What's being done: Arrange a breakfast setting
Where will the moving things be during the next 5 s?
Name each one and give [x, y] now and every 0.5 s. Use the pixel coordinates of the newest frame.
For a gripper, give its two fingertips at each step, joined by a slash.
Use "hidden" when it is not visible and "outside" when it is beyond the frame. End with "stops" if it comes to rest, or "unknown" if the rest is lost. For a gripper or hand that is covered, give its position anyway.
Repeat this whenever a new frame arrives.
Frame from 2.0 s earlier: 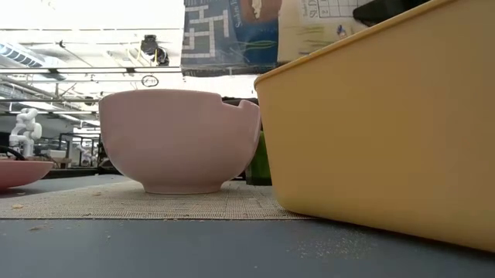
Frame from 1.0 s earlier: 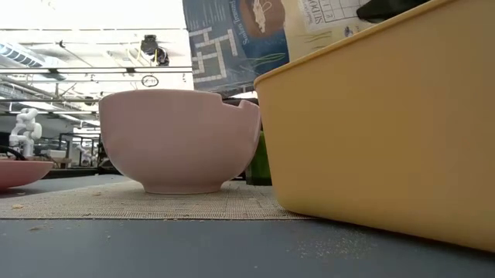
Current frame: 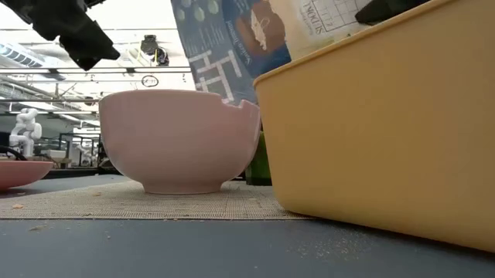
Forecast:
blue and cream snack bag: [282, 36] [280, 38] [278, 40] [277, 33] [276, 25] [276, 29] [277, 32] [276, 38] [275, 14] [276, 22] [277, 29]
robot's left gripper: [119, 57]/[111, 46] [123, 49]/[114, 39] [127, 41]/[118, 30] stops
robot's right gripper: [354, 13]/[337, 38] [351, 17]/[337, 42] [352, 18]/[337, 41] [353, 21]/[339, 45] [351, 19]/[337, 43] [347, 9]/[333, 34] [349, 10]/[335, 36] outside/[329, 12] outside/[332, 24] outside/[330, 22] outside/[329, 18]

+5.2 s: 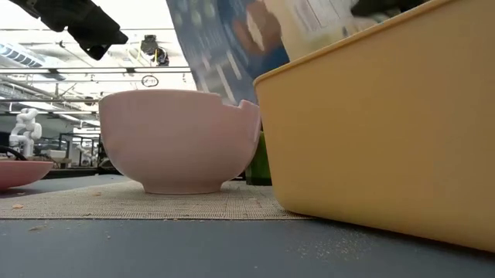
blue and cream snack bag: [277, 32] [277, 27] [276, 13] [274, 7] [275, 9] [275, 9] [278, 28] [275, 9] stops
robot's right gripper: [348, 2]/[334, 29] outside/[327, 12] outside/[332, 21] [350, 1]/[334, 28] outside/[330, 19] outside/[330, 20] [351, 4]/[335, 30] outside/[329, 19] outside/[329, 17] [351, 3]/[335, 29] [351, 3]/[336, 30]

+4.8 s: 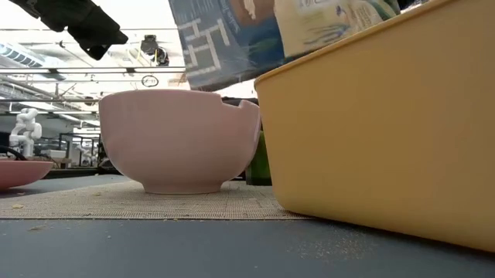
blue and cream snack bag: [275, 6] [276, 14] [277, 21] [277, 20] [277, 20] [277, 17] [277, 9] [278, 17] [278, 19] [278, 14] hidden
robot's right gripper: outside/[330, 18] [351, 1]/[335, 28] [350, 2]/[334, 28] outside/[330, 20] outside/[329, 17] outside/[332, 22] [353, 2]/[336, 30] outside/[331, 18] outside/[333, 23] outside/[333, 21] outside

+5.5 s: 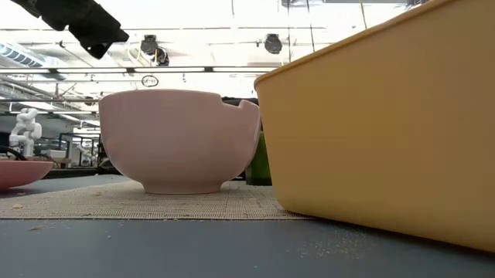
robot's left gripper: [129, 37]/[120, 26] outside outside outside outside outside outside outside outside outside outside

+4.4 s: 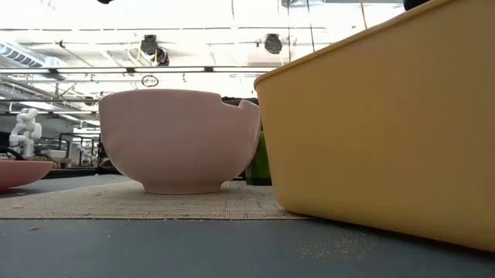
blue and cream snack bag: hidden hidden hidden hidden hidden hidden hidden hidden hidden [216, 0] [203, 12]
robot's left gripper: outside outside outside outside outside outside outside outside outside outside [187, 26]/[203, 20]

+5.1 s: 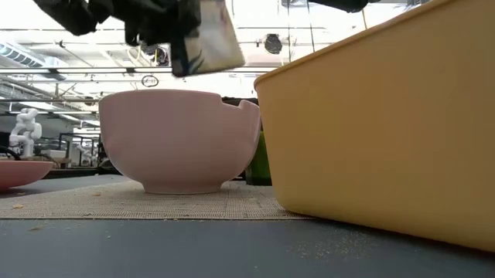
blue and cream snack bag: [200, 15] [165, 63] [151, 97] [145, 117] [145, 117] [146, 118] [146, 118] [144, 118] stops
robot's left gripper: [182, 39]/[199, 34] [152, 89]/[170, 86] [133, 125]/[150, 126] [124, 139]/[142, 142] [125, 140]/[143, 143] [122, 140]/[145, 143] [118, 140]/[147, 143] [118, 139]/[147, 144] [118, 124]/[147, 128] [118, 97]/[147, 94] [118, 69]/[146, 62]

